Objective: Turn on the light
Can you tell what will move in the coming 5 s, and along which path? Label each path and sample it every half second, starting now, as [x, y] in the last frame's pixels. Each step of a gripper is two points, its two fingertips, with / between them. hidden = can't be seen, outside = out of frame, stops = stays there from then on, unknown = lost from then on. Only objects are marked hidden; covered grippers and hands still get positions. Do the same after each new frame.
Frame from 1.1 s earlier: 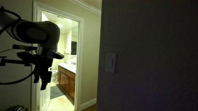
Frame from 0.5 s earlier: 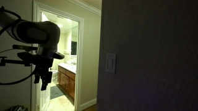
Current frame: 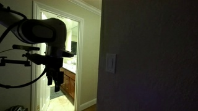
black robot gripper: [49, 85]/[57, 92] [61, 83]/[68, 89] [61, 83]/[68, 90] [75, 77]/[84, 81] [91, 73]/[97, 76] [100, 68]/[103, 68] [105, 64]/[105, 63] [106, 62]/[107, 62] [108, 62]/[109, 62] [106, 62]/[108, 62] [97, 66]/[100, 66]

